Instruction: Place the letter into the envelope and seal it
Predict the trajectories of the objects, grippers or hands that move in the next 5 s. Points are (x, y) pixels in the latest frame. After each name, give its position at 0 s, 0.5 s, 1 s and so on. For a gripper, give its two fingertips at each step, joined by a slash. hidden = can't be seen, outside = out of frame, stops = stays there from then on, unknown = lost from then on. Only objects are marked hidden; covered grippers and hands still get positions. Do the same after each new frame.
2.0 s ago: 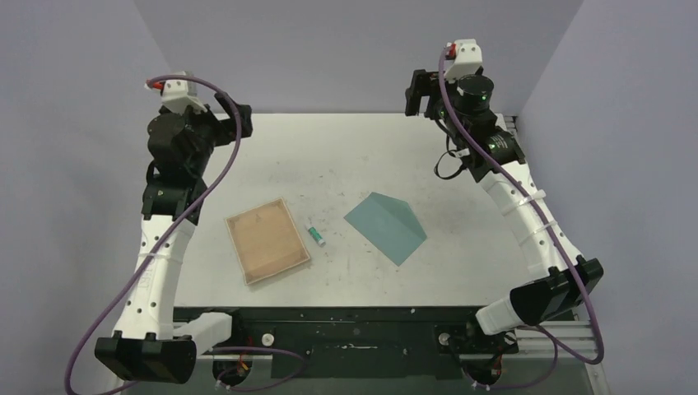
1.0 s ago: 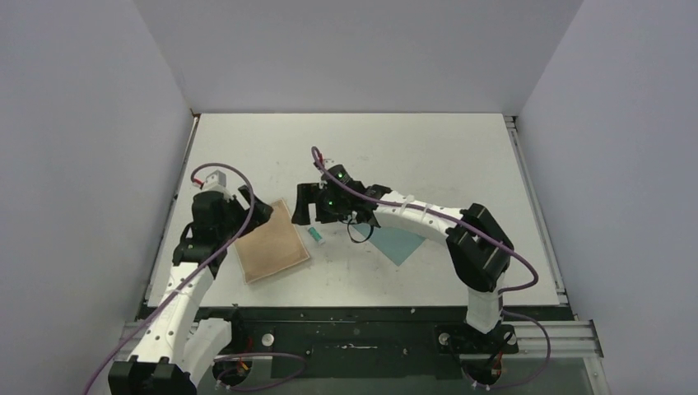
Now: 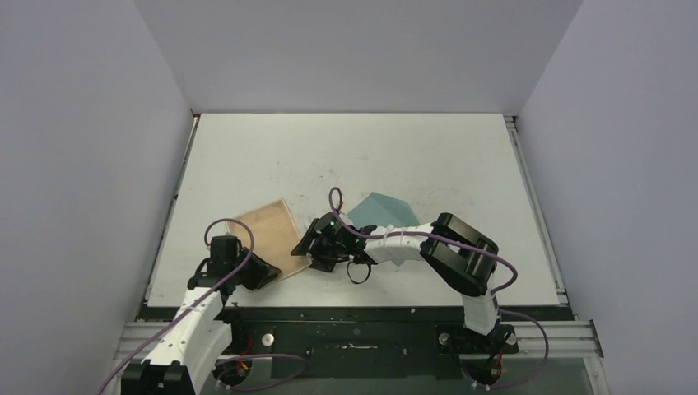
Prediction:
tan paper letter: (268, 241) (268, 241) (271, 234) (298, 196) (326, 194) (324, 213) (325, 214) (337, 205) (348, 192) (346, 204) (347, 206)
robot's left gripper: (276, 274)/(278, 270) (275, 276)/(277, 272) (255, 251)/(272, 227) (244, 205)/(269, 187) (281, 149)/(302, 158) (322, 159)/(325, 188) (323, 159)/(318, 175) (323, 143)/(318, 162) (287, 103)/(312, 117) (315, 130)/(329, 165) (324, 175)/(328, 204)
robot's right gripper: (293, 254)/(309, 265) (290, 259)/(296, 264) (289, 247)/(292, 248) (305, 196)/(307, 197) (335, 203)/(336, 201) (347, 216)/(348, 214) (352, 211)/(353, 209) (368, 194)/(369, 193) (372, 193)/(373, 191) (368, 204)/(370, 202) (373, 199)/(375, 196)

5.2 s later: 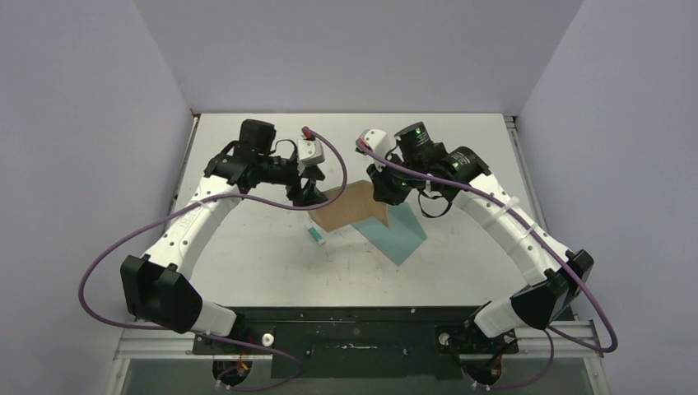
tan paper letter: (348, 204) (341, 185) (332, 164) (334, 163) (334, 180) (331, 194) (340, 187) (360, 164) (355, 148) (351, 138) (349, 139)
robot's left gripper: (325, 179)/(329, 199) (329, 185)/(330, 187) (328, 146)/(329, 147) (326, 145)/(327, 146) (329, 172)/(329, 173) (325, 179)/(325, 181) (320, 171)/(319, 185) (263, 132)/(290, 139) (329, 141)/(343, 145) (340, 136)/(347, 137) (340, 135)/(347, 135)
robot's right gripper: (374, 198)/(376, 195) (376, 191)/(378, 189) (352, 184)/(355, 182) (358, 167)/(381, 154) (348, 190)/(358, 170) (345, 203)/(348, 191) (344, 193)/(345, 191) (372, 164)/(374, 162) (360, 145)/(362, 144) (351, 142)/(352, 142) (350, 144)/(351, 144)

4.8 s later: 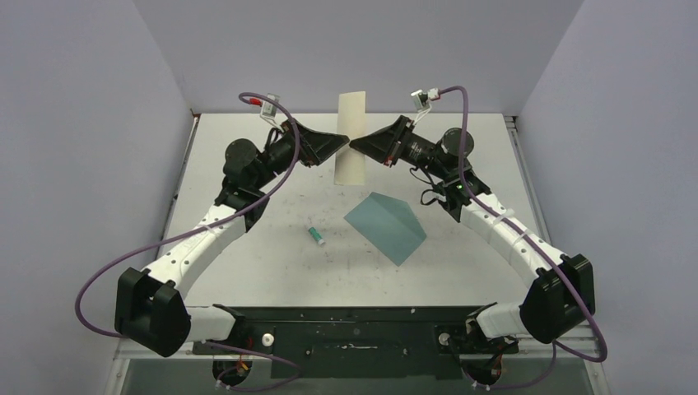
tan paper letter: (350, 139) (348, 141) (345, 141) (344, 142) (344, 139) (344, 146) (344, 151) (346, 153) (348, 156) (358, 161) (413, 174)
robot's left gripper: (340, 135)/(347, 136) (344, 136)/(347, 136) (345, 138)/(345, 138) (342, 138)/(342, 138) (341, 135)/(341, 135) (335, 129)/(337, 130) (341, 132)/(341, 132) (341, 132)/(341, 132) (341, 132)/(342, 132) (334, 139)/(344, 140) (281, 185)/(306, 177)
robot's right gripper: (350, 143)/(351, 142) (349, 145)/(350, 145) (349, 147)/(350, 147) (351, 151)/(364, 149) (338, 159)/(339, 158) (341, 168)/(342, 167) (341, 173)/(347, 166) (352, 148)/(353, 147) (349, 151)/(351, 149) (357, 155)/(358, 155) (414, 170)/(416, 170)

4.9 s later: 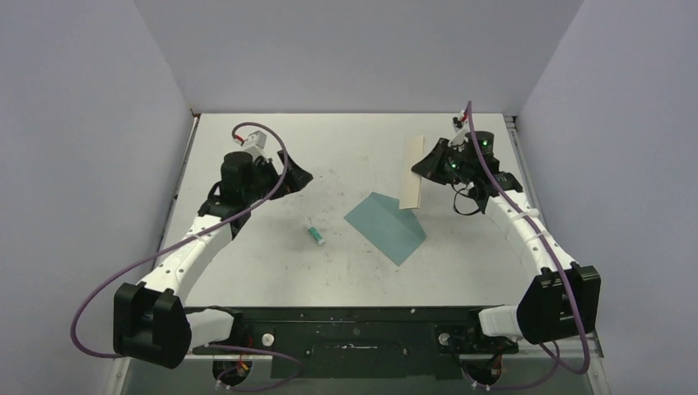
tan paper letter: (411, 172) (424, 181) (439, 191) (444, 208) (429, 214) (418, 215) (410, 206) (391, 211) (400, 214) (397, 225) (392, 225)
robot's left gripper: (286, 183)/(311, 175) (310, 197)/(334, 193) (347, 235)/(366, 234) (347, 236)/(366, 233) (346, 224)/(364, 218) (343, 208)/(361, 201) (319, 205)/(339, 199) (320, 214)/(341, 208) (329, 219)/(346, 215) (335, 228)/(351, 225) (339, 230)/(353, 225)
robot's right gripper: (412, 168)/(414, 169) (425, 177)/(428, 178) (438, 186)/(441, 187) (444, 202)/(446, 203) (427, 210)/(430, 210) (420, 210)/(422, 211) (407, 198)/(409, 199) (386, 206)/(388, 206) (397, 207)/(399, 207) (397, 220)/(399, 220) (391, 220)/(393, 221)

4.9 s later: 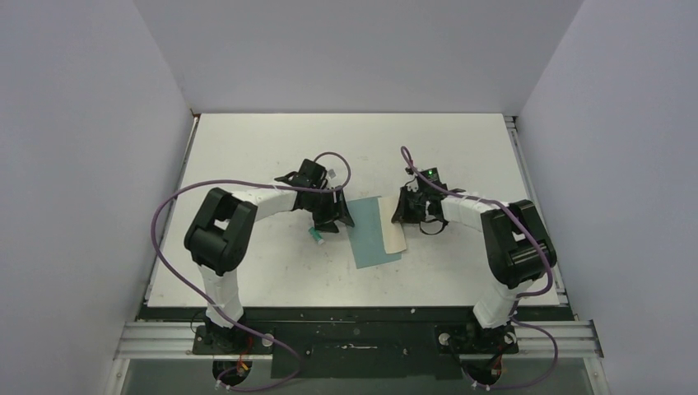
tan paper letter: (393, 225) (386, 225) (380, 223) (377, 222) (378, 222) (378, 223) (378, 223) (380, 223) (386, 213) stops
robot's left gripper: (339, 230)/(353, 225) (343, 228)/(356, 222) (343, 227)/(356, 221) (340, 224)/(354, 219) (331, 221)/(348, 215) (335, 220)/(350, 214) (338, 217)/(350, 212) (339, 215)/(350, 211) (341, 212)/(351, 209) stops
robot's right gripper: (392, 220)/(394, 221) (387, 220)/(389, 221) (379, 220)/(381, 220) (375, 219)/(377, 219) (378, 219)/(380, 219) (376, 221)/(378, 221) (377, 222)/(379, 222) (380, 220)/(382, 221) (386, 203)/(389, 203) (392, 203)/(394, 204) (392, 213)/(395, 214)

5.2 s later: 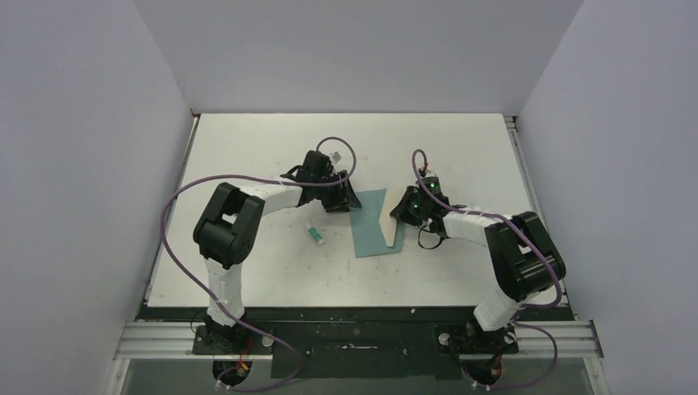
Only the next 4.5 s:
robot's left gripper: (350, 209)/(360, 206) (356, 212)/(365, 210) (355, 212)/(364, 210) (355, 212)/(363, 211) (355, 212)/(365, 210) (343, 214)/(362, 210) (330, 218)/(356, 212) (333, 219)/(351, 214) (341, 223)/(355, 217) (342, 223)/(354, 218)
robot's right gripper: (391, 214)/(393, 214) (393, 215)/(395, 216) (396, 219)/(398, 219) (390, 216)/(392, 216) (381, 220)/(383, 220) (376, 219)/(378, 220) (376, 216)/(378, 217) (368, 208)/(385, 213) (367, 209)/(393, 213) (378, 209)/(397, 210)

